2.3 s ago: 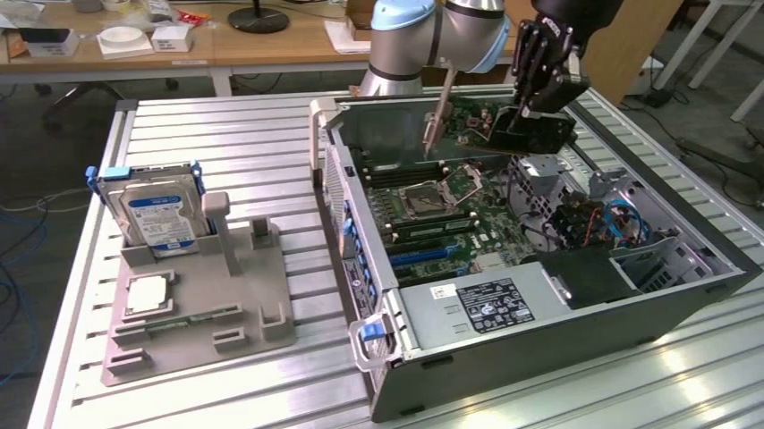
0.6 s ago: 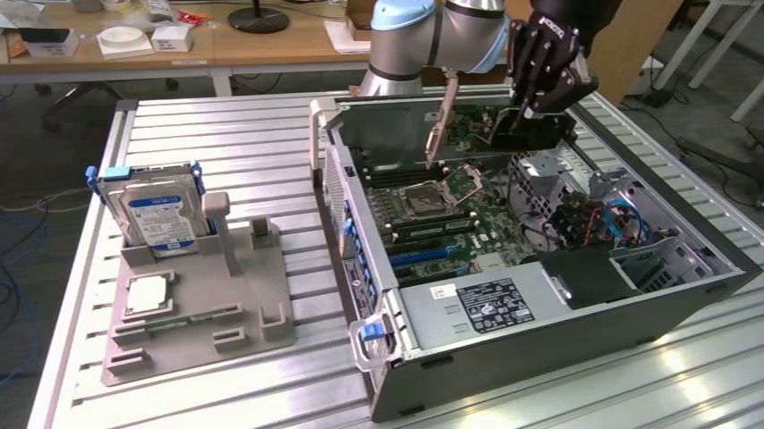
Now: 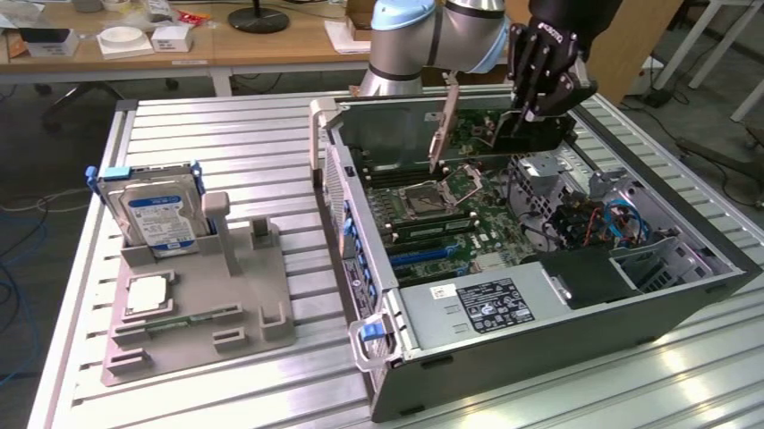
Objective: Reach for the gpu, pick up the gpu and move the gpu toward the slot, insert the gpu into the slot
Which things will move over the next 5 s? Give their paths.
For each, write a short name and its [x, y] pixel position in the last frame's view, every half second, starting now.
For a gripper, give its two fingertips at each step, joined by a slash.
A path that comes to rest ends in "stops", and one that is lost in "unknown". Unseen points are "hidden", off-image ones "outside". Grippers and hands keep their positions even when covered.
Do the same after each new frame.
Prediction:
graphics card: [501, 131] [498, 133] [495, 136] [492, 141] [490, 144] [487, 148] [485, 152] [483, 156] [482, 160] [481, 162] [478, 166]
gripper: [514, 127]/[520, 136] [509, 128]/[515, 136] [507, 129]/[513, 138] [504, 134]/[510, 143] [502, 139]/[508, 147] [500, 142]/[506, 151] [498, 146]/[504, 155] [496, 150]/[502, 159] [495, 154]/[501, 162] [494, 157]/[499, 166] [492, 161]/[498, 169]

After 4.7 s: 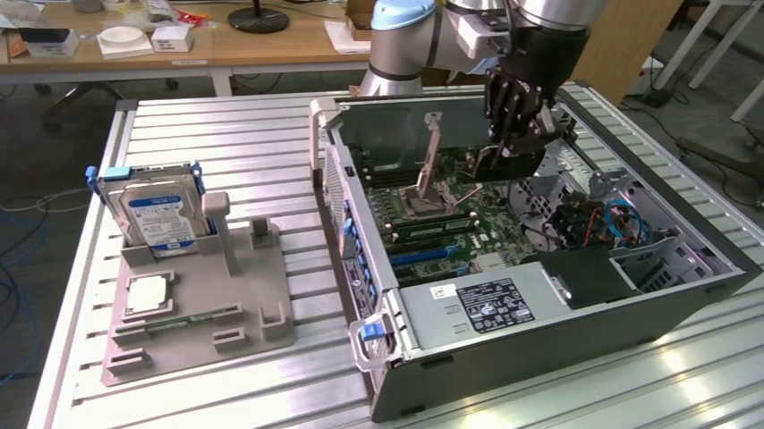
graphics card: [480, 163] [477, 168] [475, 172] [473, 174] [470, 176] [466, 177] [460, 179] [457, 181] [454, 185] [451, 188] [448, 190]
gripper: [493, 158]/[499, 167] [491, 163]/[497, 171] [489, 167]/[495, 176] [489, 169]/[494, 177] [486, 170]/[491, 179] [480, 172]/[485, 181] [474, 173]/[479, 182] [472, 175]/[477, 184] [469, 178]/[474, 187] [466, 181]/[471, 190] [463, 184]/[468, 192]

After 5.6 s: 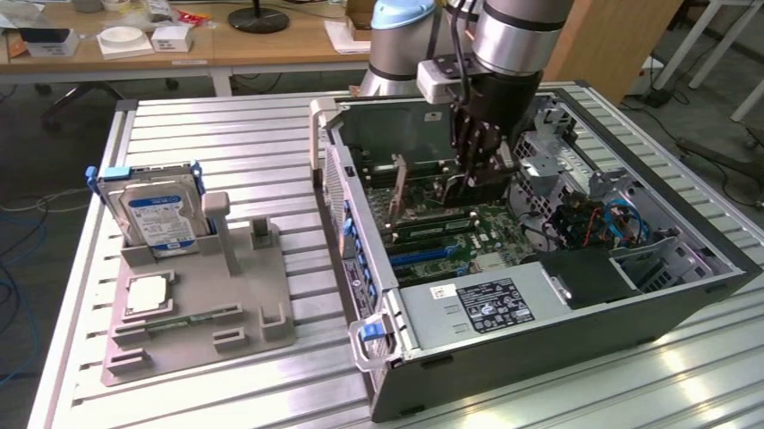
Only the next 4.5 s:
graphics card: [445, 192] [441, 194] [438, 197] [438, 200] [437, 203] [437, 205] [436, 208] [435, 210] stops
gripper: [461, 186]/[466, 195] [454, 189]/[459, 198] [451, 192]/[456, 201] [451, 195]/[456, 204] [453, 198]/[457, 207] [453, 200]/[458, 209] [451, 202]/[456, 211] [447, 204]/[452, 214] [446, 207]/[450, 216] [444, 210]/[449, 219]

